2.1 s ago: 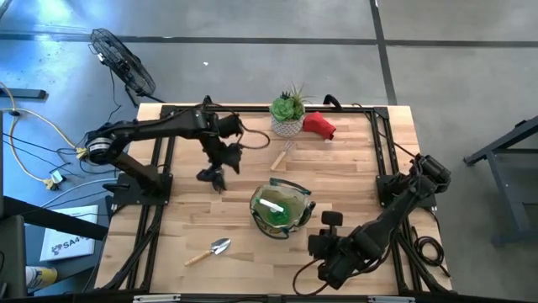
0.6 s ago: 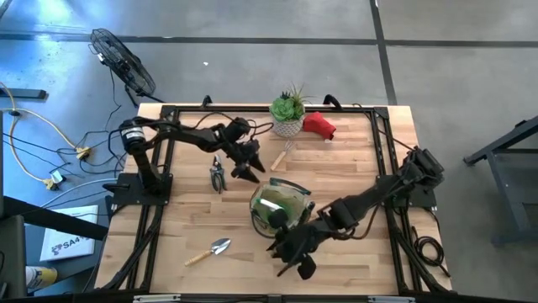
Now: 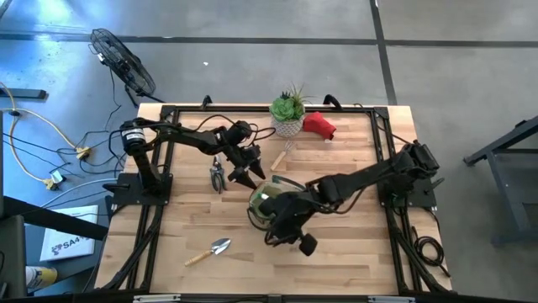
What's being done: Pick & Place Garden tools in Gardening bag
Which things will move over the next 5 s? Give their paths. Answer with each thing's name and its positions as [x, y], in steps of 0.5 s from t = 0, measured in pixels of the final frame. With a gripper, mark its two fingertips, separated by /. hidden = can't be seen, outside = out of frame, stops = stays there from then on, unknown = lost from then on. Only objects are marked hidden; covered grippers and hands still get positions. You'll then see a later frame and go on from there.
robot's right gripper: [272, 246]/[269, 243] [273, 241]/[270, 239] [274, 232]/[271, 230] [278, 233]/[275, 231] [278, 234]/[275, 232] [274, 231]/[270, 229] [271, 228]/[265, 223] [269, 225]/[262, 219] [269, 214]/[265, 207] [276, 216]/[273, 211] [276, 212]/[272, 206]

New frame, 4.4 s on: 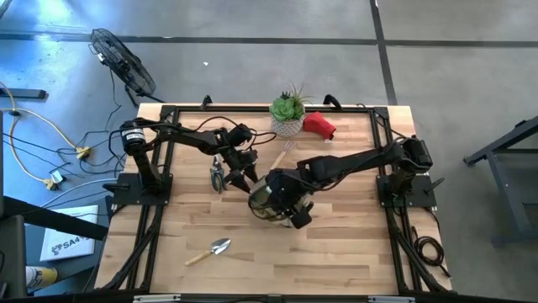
robot's left gripper: [258, 184]/[250, 192] [259, 184]/[251, 192] [259, 184]/[250, 192] [259, 184]/[250, 192] [259, 184]/[251, 192] [261, 165]/[255, 180] [254, 153]/[249, 171] [252, 155]/[248, 173] [252, 152]/[247, 171] [220, 155]/[215, 175] [210, 174]/[201, 194]
robot's right gripper: [276, 216]/[273, 210] [274, 211]/[271, 205] [277, 211]/[274, 205] [279, 213]/[276, 205] [277, 191]/[276, 183] [270, 211]/[268, 203] [273, 212]/[272, 204] [276, 213]/[275, 205] [280, 202]/[280, 194] [297, 227]/[296, 218] [299, 228]/[299, 218]

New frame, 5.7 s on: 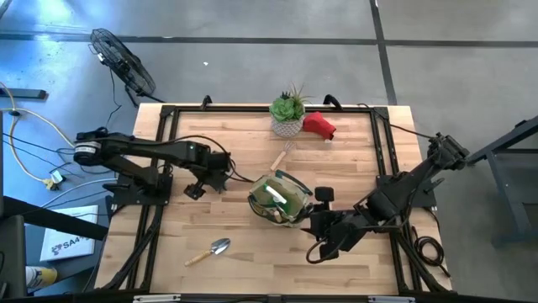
robot's left gripper: [218, 174]/[206, 191] [222, 178]/[210, 194] [225, 174]/[215, 192] [226, 180]/[215, 196] [223, 178]/[213, 194] [222, 178]/[209, 192] [222, 177]/[207, 189] [221, 177]/[206, 189] [221, 180]/[211, 188] [221, 181]/[213, 187] [224, 177]/[217, 185]
robot's right gripper: [301, 229]/[301, 220] [298, 235]/[298, 225] [298, 239]/[296, 230] [299, 242]/[297, 233] stops

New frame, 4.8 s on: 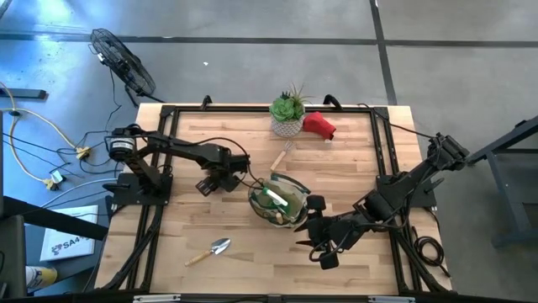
dark-handled pruning shears: hidden [218, 176] [215, 175] [215, 174] [215, 172] [215, 170] [214, 169] [221, 170] [229, 171] [235, 173] [236, 174]
robot's left gripper: [224, 177]/[216, 184] [221, 182]/[214, 189] [226, 178]/[220, 184] [221, 180]/[217, 185] [221, 183]/[219, 185] [216, 183]/[215, 185] [216, 180]/[214, 181] [238, 178]/[235, 180] stops
robot's right gripper: [296, 243]/[294, 234] [297, 243]/[295, 234] [297, 244]/[295, 234] [299, 247]/[296, 237] [298, 247]/[296, 237] [298, 246]/[296, 237] [301, 251]/[298, 241] [305, 234]/[303, 225] [300, 223]/[297, 216] [297, 223]/[294, 215] [295, 222]/[293, 216]

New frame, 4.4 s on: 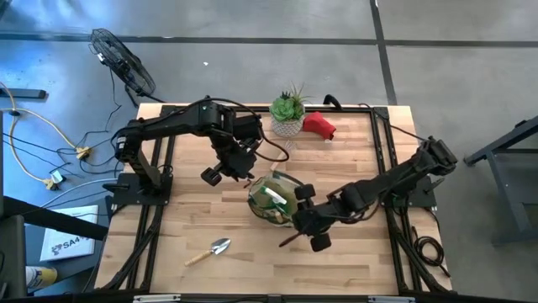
green and beige gardening bag: [277, 199] [282, 203] [286, 207] [288, 209] [290, 204] [294, 206] [300, 213] [305, 216] stops
dark-handled pruning shears: [235, 173] [236, 174] [236, 174] [236, 175] [236, 178] [236, 180] [238, 181] [238, 181] [238, 181] [239, 181] [245, 200]
robot's left gripper: [241, 179]/[238, 181] [239, 179]/[237, 181] [238, 181]/[236, 183] [239, 183]/[236, 185] [237, 185]/[235, 187] [238, 189]/[236, 191] [239, 189]/[237, 191] [240, 189]/[238, 191] [240, 189]/[238, 191] [242, 189]/[239, 191] [244, 193]/[242, 195]
robot's right gripper: [295, 225]/[293, 216] [295, 222]/[292, 215] [306, 223]/[306, 223] [313, 218]/[313, 218] [310, 215]/[310, 215] [317, 223]/[317, 223] [319, 229]/[318, 227] [331, 210]/[329, 207] [327, 209]/[325, 204] [328, 212]/[325, 202] [320, 217]/[317, 205]

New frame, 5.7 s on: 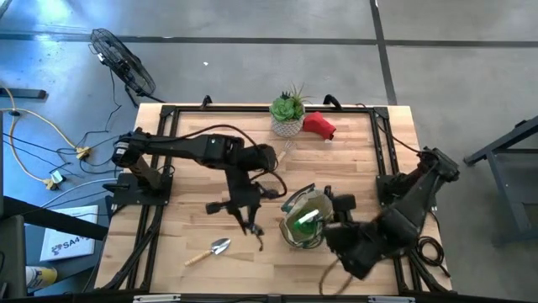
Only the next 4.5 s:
dark-handled pruning shears: [256, 233] [259, 228] [259, 234] [259, 237] [260, 242] [274, 260] [290, 269] [301, 277] [298, 268] [297, 260]
robot's left gripper: [253, 232]/[249, 233] [253, 235]/[249, 235] [253, 238]/[250, 238] [251, 243]/[247, 243] [252, 247]/[249, 246] [272, 264]/[268, 265] [291, 279]/[288, 282] [304, 290]/[302, 293] outside outside
robot's right gripper: [329, 236]/[327, 223] [328, 254]/[326, 240] [325, 254]/[323, 241] [326, 255]/[324, 242] [323, 256]/[321, 242] [325, 252]/[323, 239] [335, 256]/[331, 244] [345, 263]/[340, 251] stops

